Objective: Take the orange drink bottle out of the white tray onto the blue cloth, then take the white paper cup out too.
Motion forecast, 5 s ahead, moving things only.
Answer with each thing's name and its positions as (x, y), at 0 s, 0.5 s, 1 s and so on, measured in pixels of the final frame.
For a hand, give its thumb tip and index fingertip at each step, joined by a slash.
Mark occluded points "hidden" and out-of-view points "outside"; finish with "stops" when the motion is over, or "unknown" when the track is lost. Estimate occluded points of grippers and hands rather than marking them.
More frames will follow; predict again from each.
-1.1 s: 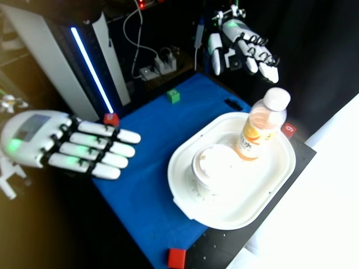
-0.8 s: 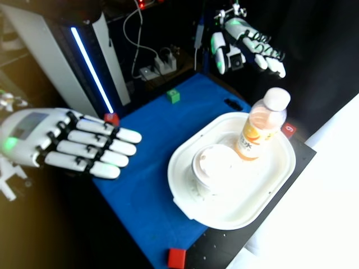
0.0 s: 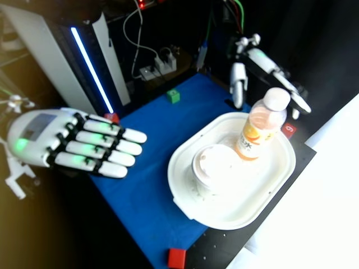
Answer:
orange drink bottle: (261, 126) (261, 129) (248, 127) (222, 94) (191, 65) (183, 96) (186, 98) (191, 91) stops
left robot hand: (107, 134)/(146, 138) (108, 135)/(148, 138) (108, 136)/(148, 139) (109, 136)/(148, 139) (111, 137)/(150, 141) (112, 138)/(151, 142) (112, 138)/(150, 142) (112, 138)/(150, 142) (138, 135)/(178, 135) (182, 130)/(225, 120) (211, 139)/(260, 128)
right robot hand: (238, 107)/(296, 118) (231, 126)/(293, 140) (226, 129)/(260, 145) (207, 103)/(234, 115) (187, 77)/(204, 86) (179, 89)/(199, 114) (179, 76)/(219, 95) (192, 62)/(245, 89) (210, 62)/(261, 82) (229, 66)/(275, 73) (228, 63)/(275, 72)

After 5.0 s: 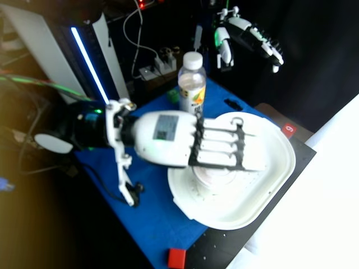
white paper cup with lid: (215, 171) (215, 171) (214, 169) (207, 154) (193, 129) (175, 113) (157, 126) (150, 131) stops
left robot hand: (211, 139)/(260, 128) (209, 158)/(259, 163) (205, 154)/(252, 153) (196, 138)/(241, 135) (180, 112)/(223, 103) (160, 96)/(200, 83) (146, 111)/(180, 102) (138, 114)/(171, 105) (134, 108)/(168, 96) (121, 98)/(158, 80) (102, 89)/(141, 67)
right robot hand: (228, 63)/(275, 72) (228, 64)/(271, 73) (227, 67)/(268, 76) (227, 67)/(269, 76) (228, 68)/(270, 76) (229, 67)/(271, 75) (231, 66)/(270, 74) (232, 66)/(270, 74) (232, 66)/(271, 73) (232, 65)/(271, 72) (231, 62)/(271, 68)

